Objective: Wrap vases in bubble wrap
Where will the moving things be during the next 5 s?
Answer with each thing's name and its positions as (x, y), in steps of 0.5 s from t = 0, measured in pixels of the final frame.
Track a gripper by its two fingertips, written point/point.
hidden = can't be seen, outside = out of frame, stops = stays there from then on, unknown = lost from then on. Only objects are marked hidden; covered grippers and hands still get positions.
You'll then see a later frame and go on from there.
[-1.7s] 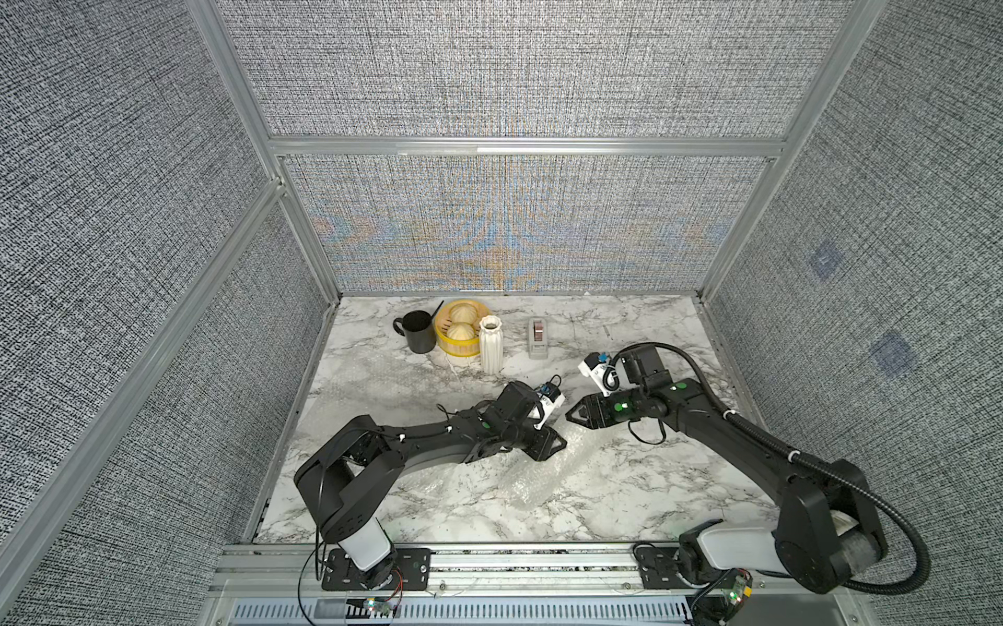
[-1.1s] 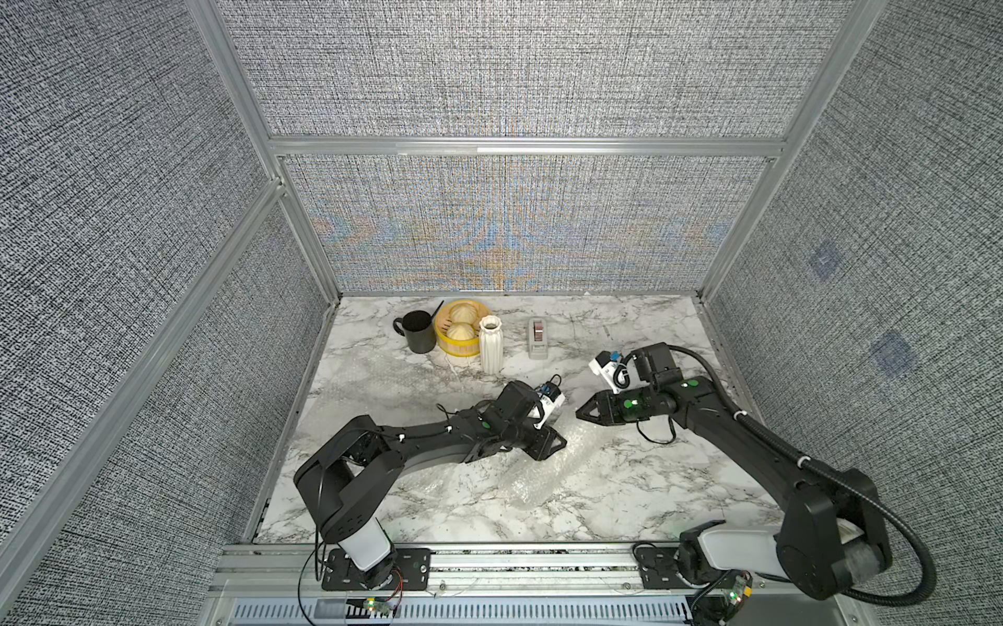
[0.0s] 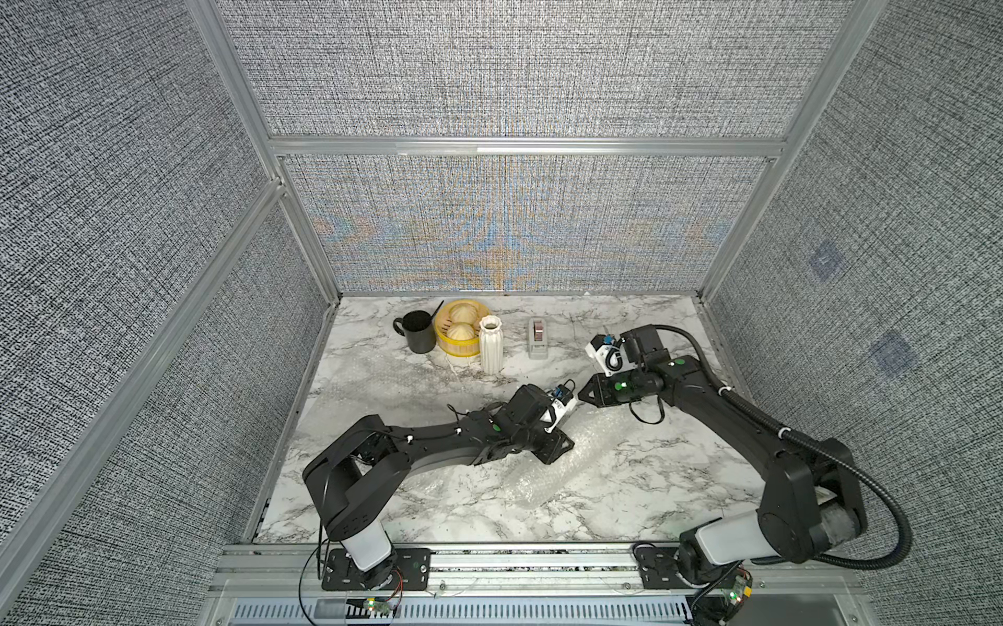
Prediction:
bubble-wrapped vase: (570, 449) (570, 449) (570, 449) (570, 449) (570, 449) (570, 449) (570, 449) (570, 452) (577, 455) (590, 453) (599, 447)
robot's left gripper: (558, 442)/(569, 451) (561, 442)/(572, 450) (561, 442)/(572, 449) (562, 442)/(573, 449) (561, 442)/(573, 448) (562, 443)/(573, 449) (563, 443)/(574, 449) (567, 443)/(578, 449) (559, 439)/(583, 450) (514, 446)/(545, 455) (500, 433)/(533, 438)
robot's right gripper: (578, 397)/(583, 397) (573, 423)/(576, 424) (579, 419)/(583, 419) (576, 412)/(581, 413) (586, 442)/(607, 454) (586, 422)/(611, 448) (583, 420)/(607, 449) (582, 421)/(607, 447) (576, 420)/(601, 439) (577, 413)/(604, 424) (579, 405)/(607, 408)

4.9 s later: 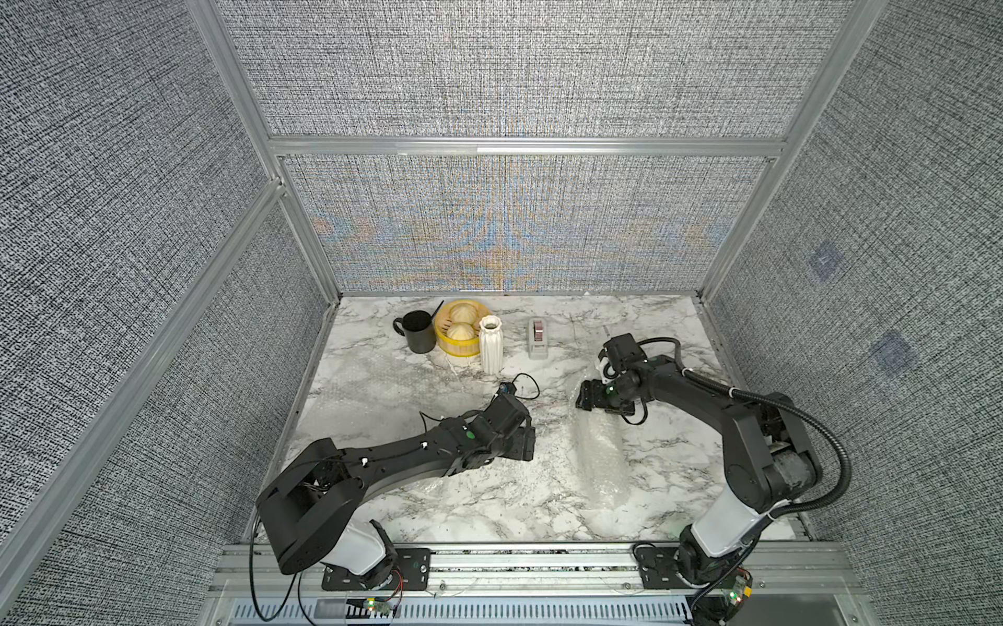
white ribbed vase: (491, 344) (491, 344) (491, 344) (491, 344) (491, 344) (491, 344) (491, 344) (491, 344) (493, 342) (503, 343) (521, 352)
bubble wrap sheet: (486, 454) (486, 454) (486, 454) (486, 454) (449, 449) (423, 443) (421, 441) (420, 440) (422, 440) (433, 440) (456, 441)
robot's left gripper: (500, 433)/(533, 439) (498, 432)/(531, 437) (498, 431)/(530, 436) (494, 419)/(526, 421) (448, 407)/(481, 401) (427, 405)/(459, 394) (430, 399)/(461, 386) (427, 401)/(458, 388) (425, 405)/(456, 391) (438, 414)/(471, 401) (462, 432)/(495, 421)
robot's right gripper: (578, 405)/(606, 409) (577, 405)/(608, 408) (574, 400)/(608, 404) (580, 391)/(615, 394) (532, 382)/(565, 375) (496, 365)/(523, 351) (483, 343)/(505, 324) (479, 339)/(497, 322) (481, 335)/(490, 326) (490, 331)/(502, 321) (511, 336)/(525, 331)

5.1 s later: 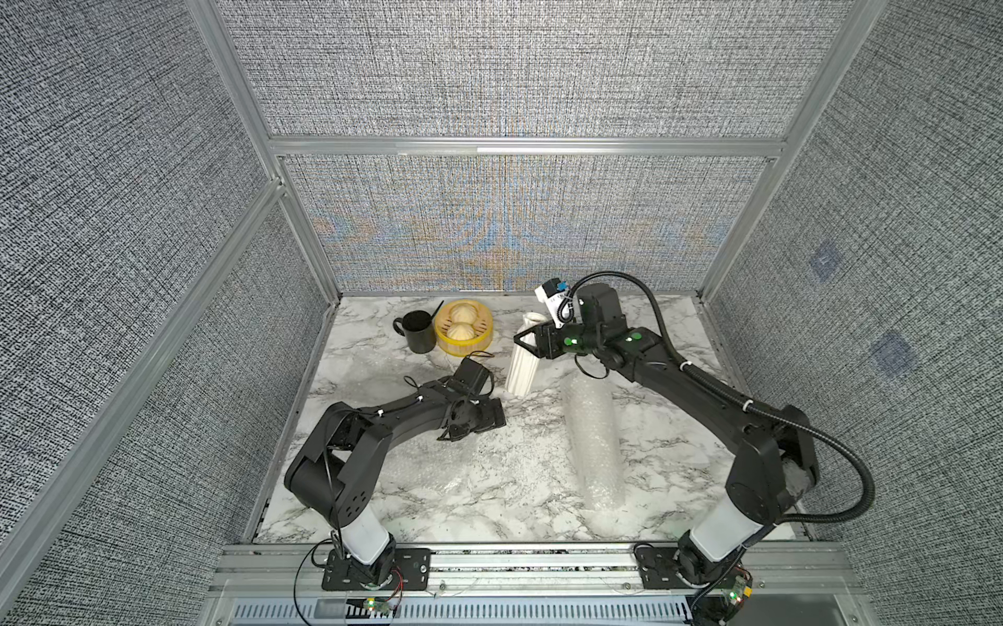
white ribbed vase: (525, 354) (550, 358) (520, 401) (494, 428) (489, 431) (493, 430) stops
bubble wrap sheet: (461, 441) (489, 440) stops
robot's left gripper: (471, 431)/(503, 421) (510, 413)/(538, 399) (455, 426)/(485, 412) (432, 435)/(464, 422) (457, 431)/(488, 422) (470, 432)/(494, 424) (471, 431)/(493, 423) (475, 419)/(495, 413) (477, 421)/(494, 416) (484, 424)/(497, 419) (486, 424)/(499, 419)
robot's right gripper: (516, 337)/(530, 332) (545, 334)/(560, 334) (512, 373)/(527, 375) (480, 406)/(496, 410) (477, 409)/(493, 415) (484, 402)/(504, 410) (497, 402)/(520, 408) (506, 424)/(519, 426) (511, 428)/(511, 428) (517, 414)/(517, 415) (516, 418)/(525, 419)

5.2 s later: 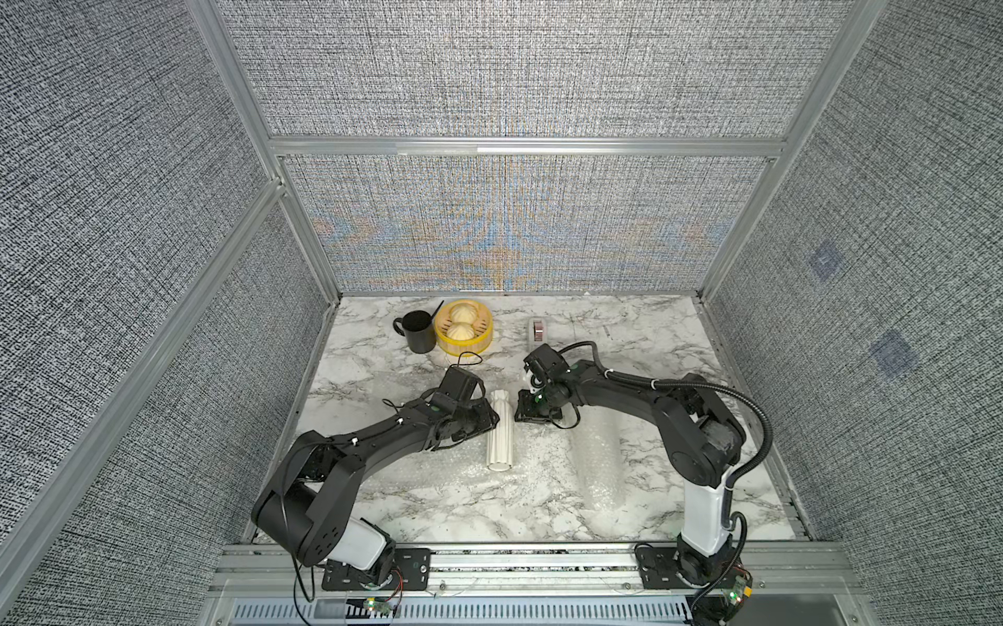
white ribbed vase: (500, 430) (498, 430) (502, 430) (509, 430) (509, 429) (514, 429) stops
robot's left gripper: (485, 424)/(498, 419) (483, 424)/(496, 419) (477, 425)/(490, 419) (490, 430)/(503, 424) (487, 437)/(499, 432) (472, 428)/(484, 421) (474, 406)/(485, 399) (481, 404)/(492, 397) (486, 408)/(497, 401) (492, 408)/(504, 402) (494, 409)/(505, 403)
robot's right gripper: (515, 419)/(525, 419) (512, 421)/(520, 422) (513, 419)/(514, 419) (521, 404)/(522, 405) (502, 413)/(503, 413) (495, 418)/(501, 418) (494, 419)/(501, 419) (500, 409)/(508, 408) (534, 402)/(550, 400) (544, 410)/(565, 405) (542, 415)/(562, 410)

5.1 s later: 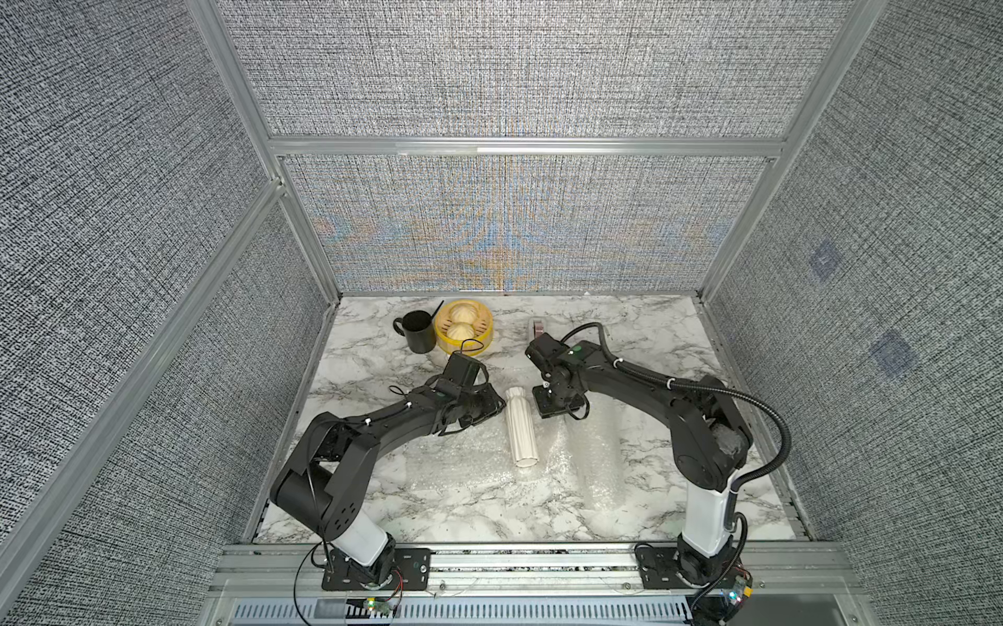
robot's left gripper: (494, 410)/(505, 404) (491, 415)/(503, 408) (474, 420)/(485, 412) (473, 403)/(485, 393) (485, 402)/(492, 395) (493, 396)/(494, 396) (492, 399)/(492, 399) (494, 400)/(494, 400) (490, 396)/(496, 393) (487, 418)/(498, 412) (503, 433)/(510, 430)
robot's right gripper: (542, 413)/(558, 410) (540, 407)/(541, 407) (505, 411)/(506, 411) (490, 418)/(492, 418) (489, 417)/(490, 417) (488, 413)/(491, 412) (500, 412)/(517, 411) (491, 420)/(516, 421) (492, 423)/(516, 422) (503, 424)/(526, 421) (511, 424)/(535, 422)

